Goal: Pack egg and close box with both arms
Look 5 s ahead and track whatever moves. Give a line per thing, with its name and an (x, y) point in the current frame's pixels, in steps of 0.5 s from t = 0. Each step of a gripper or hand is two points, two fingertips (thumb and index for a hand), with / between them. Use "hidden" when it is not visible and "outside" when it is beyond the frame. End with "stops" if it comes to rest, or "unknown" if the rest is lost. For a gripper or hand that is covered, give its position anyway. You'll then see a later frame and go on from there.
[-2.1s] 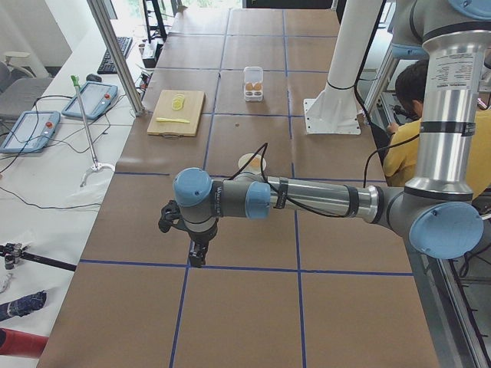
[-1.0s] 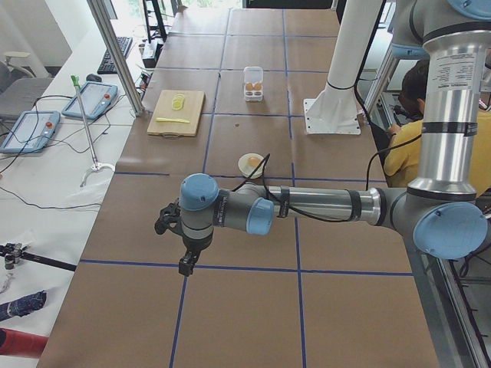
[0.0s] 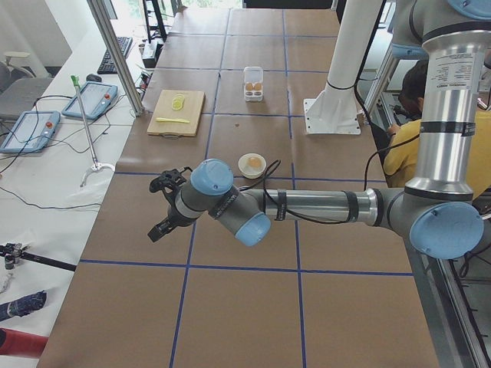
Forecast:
robot's left gripper: (157, 241)/(181, 224) (159, 217)/(184, 203) (187, 188)/(207, 175) (212, 164)/(227, 151) (230, 161)/(241, 150) (241, 165)/(252, 156) (246, 167)/(256, 157) (246, 167)/(255, 158) stops

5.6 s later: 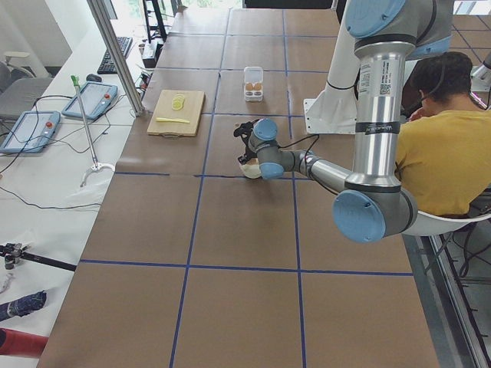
brown egg: (252, 161) (243, 134) (234, 107) (235, 89) (244, 85) (248, 85) (249, 89) (249, 91) (249, 91) (249, 91) hidden
human hand: (414, 113)/(409, 119) outside outside outside outside (400, 117)/(394, 116) (401, 119)/(395, 118) (402, 121)/(396, 120) outside outside outside
robot's left gripper: (243, 162)/(252, 157) (237, 140)/(246, 136) (230, 104)/(240, 101) (235, 88)/(244, 86) (243, 82)/(252, 81) (248, 83)/(256, 82) (249, 84)/(258, 83) (248, 84)/(260, 83) (248, 84)/(260, 82) (244, 82)/(259, 76) (231, 90)/(246, 84)

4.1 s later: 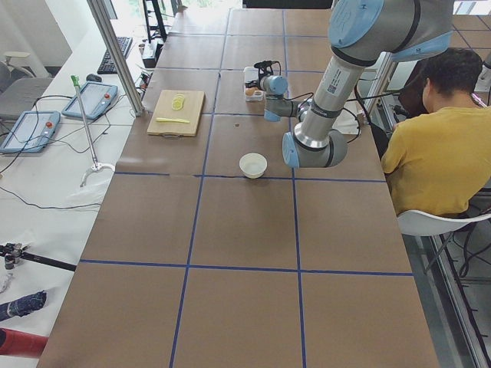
robot's left gripper: (248, 84)/(260, 82) (243, 82)/(258, 76) (230, 92)/(245, 85) (203, 113)/(218, 105) (172, 151)/(189, 141) (154, 203)/(171, 189) (171, 249)/(185, 227) (193, 266)/(203, 239) (192, 264)/(202, 237) (190, 261)/(200, 234) (188, 256)/(199, 230)
robot's right gripper: (244, 5)/outside (244, 5)/outside (244, 5)/outside (244, 5)/(242, 0) (243, 6)/(242, 0) (242, 5)/(240, 0) (241, 5)/(239, 0) (240, 10)/(239, 5) (243, 26)/(243, 24) (249, 47)/(250, 46) (250, 71)/(250, 70)

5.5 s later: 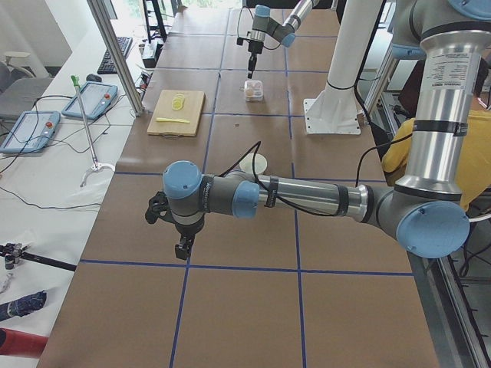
robot's right gripper: (249, 79)/(249, 79) (244, 75)/(245, 75) (237, 58)/(238, 57) (241, 30)/(241, 28) (250, 13)/(248, 6) (252, 8)/(250, 2) (252, 8)/(250, 1) (252, 8)/(250, 1) (251, 8)/(249, 1) (249, 8)/(248, 1) (247, 8)/(245, 1)

